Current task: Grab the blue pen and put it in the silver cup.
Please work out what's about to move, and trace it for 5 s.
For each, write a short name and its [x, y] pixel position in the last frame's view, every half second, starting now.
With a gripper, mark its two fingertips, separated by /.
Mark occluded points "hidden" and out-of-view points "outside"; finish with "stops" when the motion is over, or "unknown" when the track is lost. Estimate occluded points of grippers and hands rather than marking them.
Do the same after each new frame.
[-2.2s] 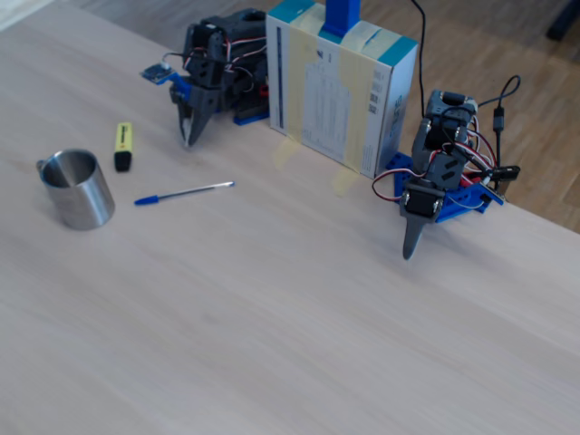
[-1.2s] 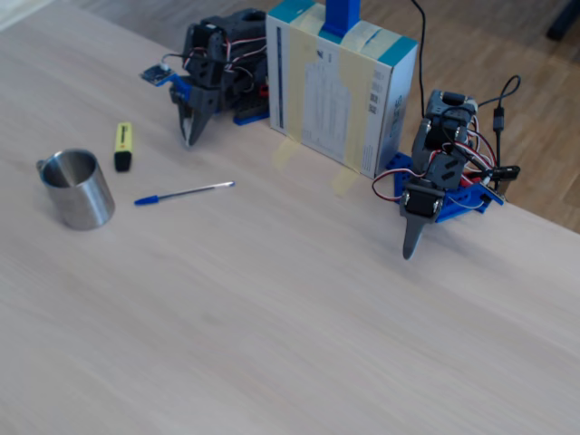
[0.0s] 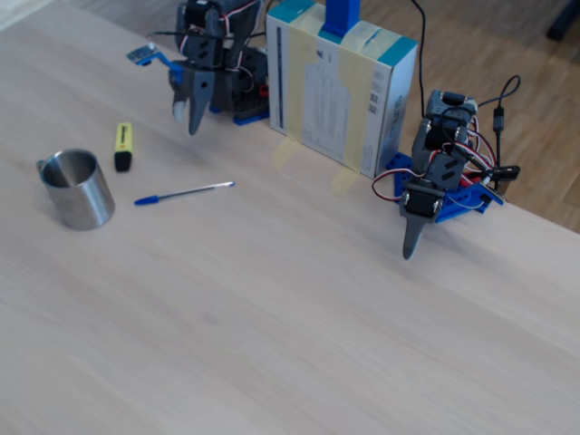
gripper: [185, 140]/[188, 135] [182, 136]/[187, 132] [173, 158]/[178, 154] [163, 176]/[170, 169] [159, 184]/[167, 174] [163, 196]/[170, 186] [164, 209]/[171, 198] [165, 211]/[172, 199] [165, 211]/[172, 199] [164, 210]/[168, 205] [166, 209]/[167, 207]

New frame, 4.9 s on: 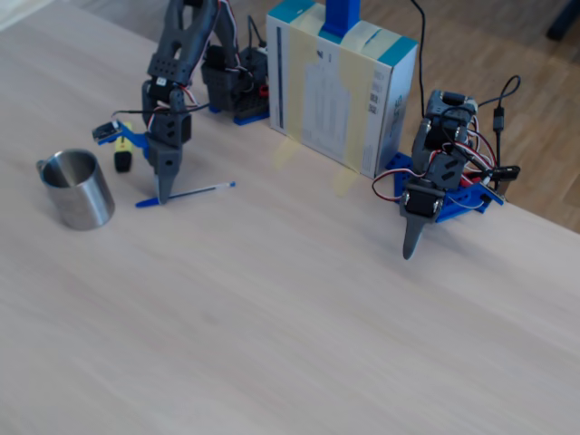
blue ballpoint pen: [186, 195] [188, 191] [193, 188] [198, 183] [202, 175] [197, 166] [187, 150] [167, 129] [143, 107] [118, 84] [94, 60]
gripper: [166, 209]/[167, 207] [167, 206]/[168, 204] [170, 200]/[171, 199] [171, 195]/[172, 194] [174, 184]/[175, 184] [170, 171]/[171, 171] [163, 147]/[163, 148] [143, 115]/[143, 117] [121, 79]/[120, 80] [103, 51]/[102, 53] [85, 17]/[84, 18]

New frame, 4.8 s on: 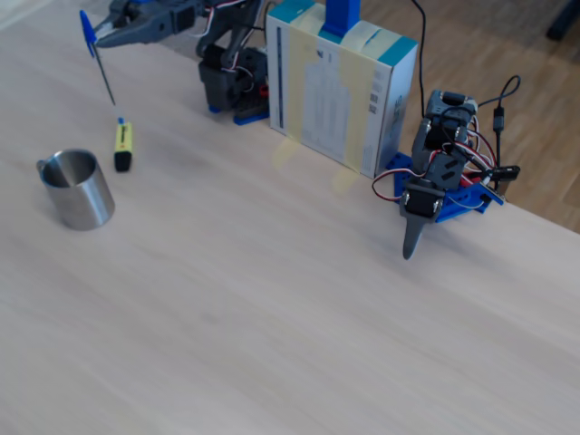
blue ballpoint pen: [101, 67] [82, 50] [63, 67] [45, 80] [25, 82] [30, 111] [32, 130] [35, 142] [43, 153] [53, 162] [61, 167]
gripper: [89, 33]/[88, 35] [75, 11]/[74, 12] [51, 34]/[50, 35] [30, 48]/[29, 49] [10, 50]/[9, 51] [13, 82]/[12, 83] [16, 106]/[15, 107] [15, 124]/[14, 125] [21, 132]/[20, 133] [33, 147]/[33, 148] [40, 154]/[40, 154]

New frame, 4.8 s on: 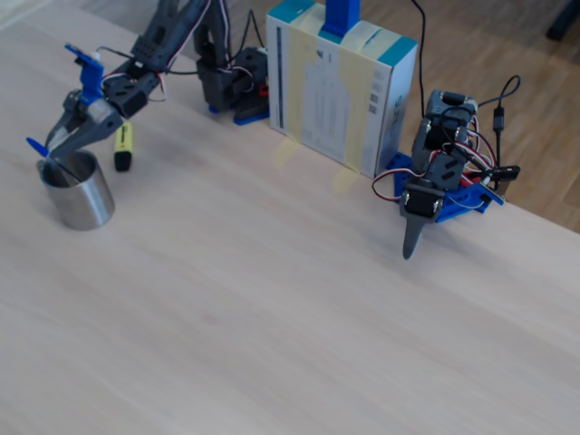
blue ballpoint pen: [60, 166] [63, 168] [67, 170] [61, 182] stops
gripper: [40, 153]/[39, 153] [45, 157]/[45, 157] [48, 159]/[47, 159] [46, 160]/[44, 162] [51, 159]/[47, 162] [54, 149]/[48, 155] [66, 128]/[59, 135] [96, 124]/[91, 133] [109, 125]/[103, 135] [120, 132]/[116, 141] [137, 144]/[136, 147]

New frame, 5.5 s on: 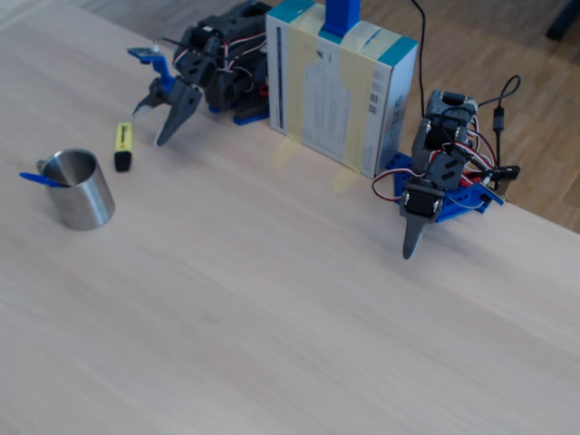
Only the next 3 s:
gripper: [150, 147]/[151, 145] [163, 149]/[165, 143] [178, 150]/[181, 141] [180, 151]/[182, 144] [181, 149]/[181, 149] [189, 152]/[189, 152] [190, 153]/[190, 152]

